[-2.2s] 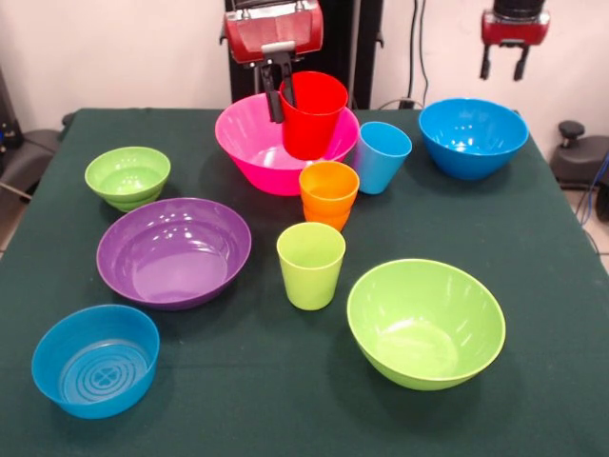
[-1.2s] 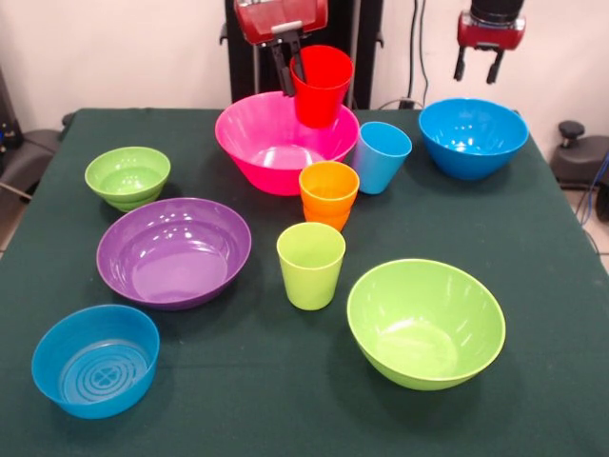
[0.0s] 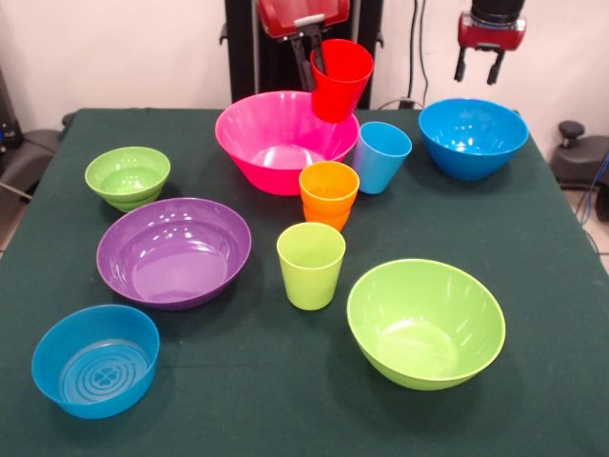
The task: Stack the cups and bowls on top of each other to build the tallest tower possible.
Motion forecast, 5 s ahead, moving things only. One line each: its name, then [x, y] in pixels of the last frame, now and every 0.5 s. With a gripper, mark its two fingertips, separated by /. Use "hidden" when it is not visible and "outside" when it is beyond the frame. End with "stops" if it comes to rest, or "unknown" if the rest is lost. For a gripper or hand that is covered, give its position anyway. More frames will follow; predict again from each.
red cup: [340, 80] [337, 79] [319, 76] [304, 73] [309, 75] [284, 125] [286, 150] stops
gripper: [321, 87]/[321, 87] [317, 86]/[317, 86] [288, 84]/[288, 84] [285, 83]/[285, 83] [292, 83]/[292, 83] [308, 80]/[278, 87] [308, 80]/[278, 87] [309, 80]/[279, 87] [324, 80]/[295, 88] [353, 79]/[324, 87] [370, 83]/[341, 90]

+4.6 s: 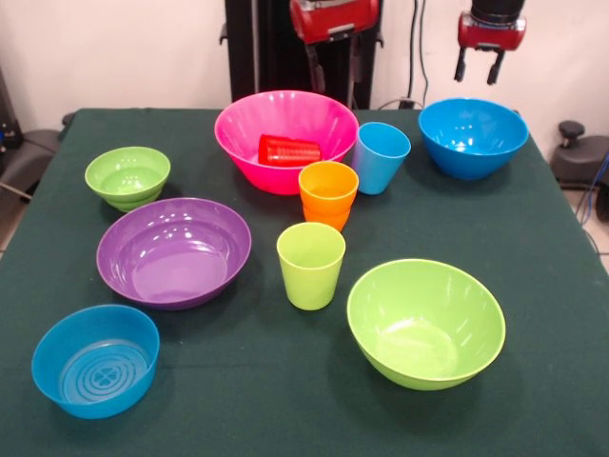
gripper: [358, 81]/[330, 88] [372, 86]/[343, 92] [377, 96]/[344, 100] [394, 106]/[360, 108] [444, 128]/[413, 130] [436, 155]/[406, 158] [397, 162]/[368, 164] [388, 162]/[358, 163] [383, 162]/[353, 162] [360, 148]/[329, 147] [358, 138]/[326, 135]

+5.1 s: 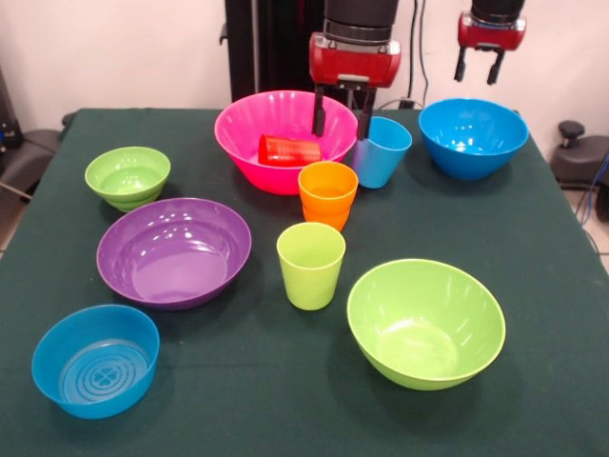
gripper: [359, 139]/[327, 136] [371, 145]/[338, 142] [388, 142]/[355, 139] [386, 144]/[353, 140] [377, 152]/[345, 148] [370, 157]/[338, 152] [373, 163]/[341, 158] [372, 180]/[339, 176] [368, 193]/[337, 189] [370, 209]/[340, 206] [350, 210]/[350, 210]

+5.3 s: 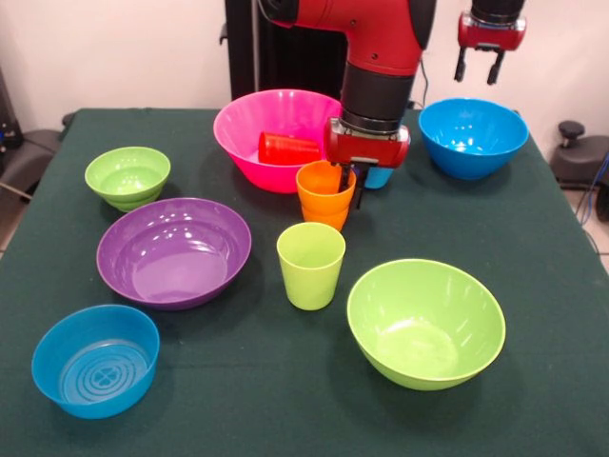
orange cup: [325, 194] [321, 189] [316, 179] [317, 176] [313, 167] [313, 162] [325, 154] [354, 165] [398, 203] [407, 239] [390, 265]
gripper: [350, 209]/[350, 209] [347, 205]/[347, 205] [342, 194]/[342, 194] [342, 191]/[342, 191] [339, 183]/[339, 183] [341, 179]/[341, 179] [349, 164]/[349, 164] [376, 175]/[376, 175] [433, 225]/[433, 225] [441, 264]/[441, 264] [416, 291]/[416, 291]

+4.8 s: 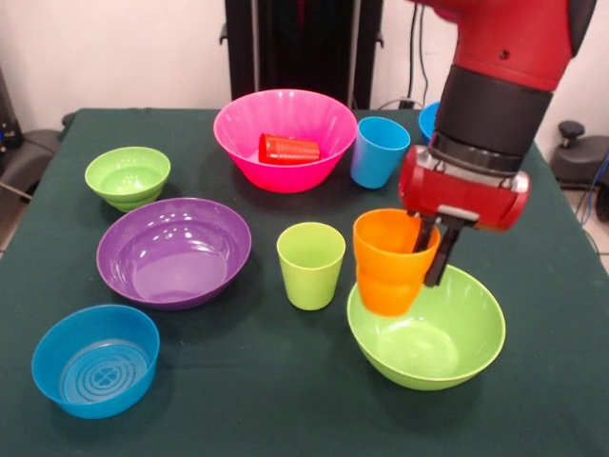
orange cup: [394, 260] [386, 270] [396, 271] [400, 277] [406, 278] [422, 280] [424, 275] [419, 272] [418, 275] [421, 281] [422, 283]
gripper: [428, 281]/[428, 281] [411, 294]/[411, 294] [422, 295]/[422, 295] [425, 302]/[425, 302] [429, 304]/[429, 304] [447, 306]/[447, 306] [456, 303]/[456, 303] [445, 297]/[445, 297] [442, 300]/[442, 300] [445, 306]/[445, 306] [444, 306]/[444, 306]

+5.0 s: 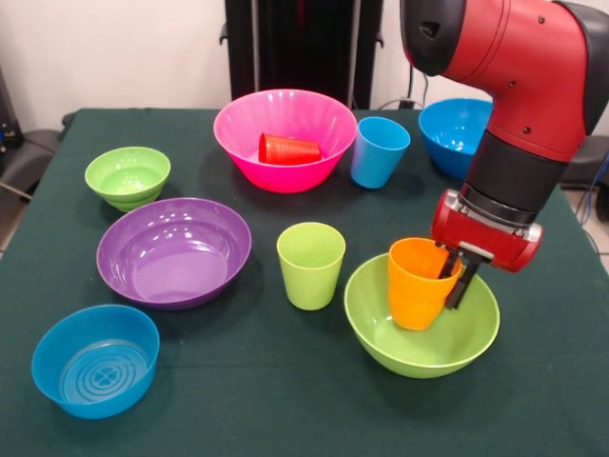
orange cup: [422, 283] [422, 289] [422, 294] [422, 294] [422, 294] [421, 294] [416, 294] [410, 296] stops
gripper: [444, 306]/[444, 306] [445, 314]/[445, 314] [445, 319]/[445, 319] [445, 320]/[445, 320] [444, 320]/[444, 320] [444, 321]/[444, 321] [436, 322]/[436, 322] [432, 324]/[432, 324] [444, 336]/[408, 320] stops

